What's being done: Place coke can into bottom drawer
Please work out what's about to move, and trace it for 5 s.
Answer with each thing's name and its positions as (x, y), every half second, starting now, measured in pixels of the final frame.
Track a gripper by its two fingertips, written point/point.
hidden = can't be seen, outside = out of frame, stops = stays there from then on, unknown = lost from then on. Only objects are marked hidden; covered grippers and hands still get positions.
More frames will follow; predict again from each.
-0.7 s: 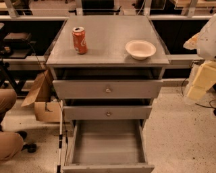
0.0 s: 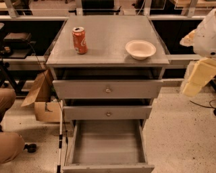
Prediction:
robot gripper with yellow fingers: (184, 98)/(181, 43) (155, 84)/(162, 38) (126, 70)/(142, 32) (112, 57)/(137, 27) (104, 55)/(127, 27) (89, 50)/(109, 26) (67, 42)/(84, 24) (60, 36)/(76, 23) (57, 36)/(72, 25) (58, 36)/(69, 28) (62, 36)/(69, 29)

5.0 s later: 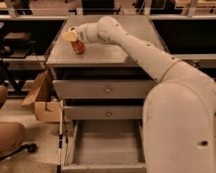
red coke can: (77, 40) (90, 41) (102, 50) (113, 62) (114, 77) (114, 100) (116, 108) (118, 112) (116, 128) (111, 144) (106, 150)
robot gripper with yellow fingers: (62, 36)/(69, 29) (77, 36)/(83, 30) (89, 45)/(95, 38) (100, 58)/(106, 50) (102, 73)/(107, 66) (104, 98)/(110, 90) (106, 106)/(111, 98) (109, 111)/(113, 102) (109, 127)/(112, 118) (105, 142)/(108, 135) (101, 147)/(104, 141)

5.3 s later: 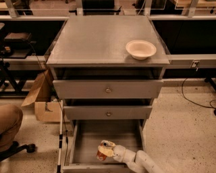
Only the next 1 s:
red coke can: (103, 151) (107, 148) (115, 143)
robot gripper with yellow fingers: (99, 148)/(102, 142) (99, 149)/(106, 140) (99, 156)/(113, 139)

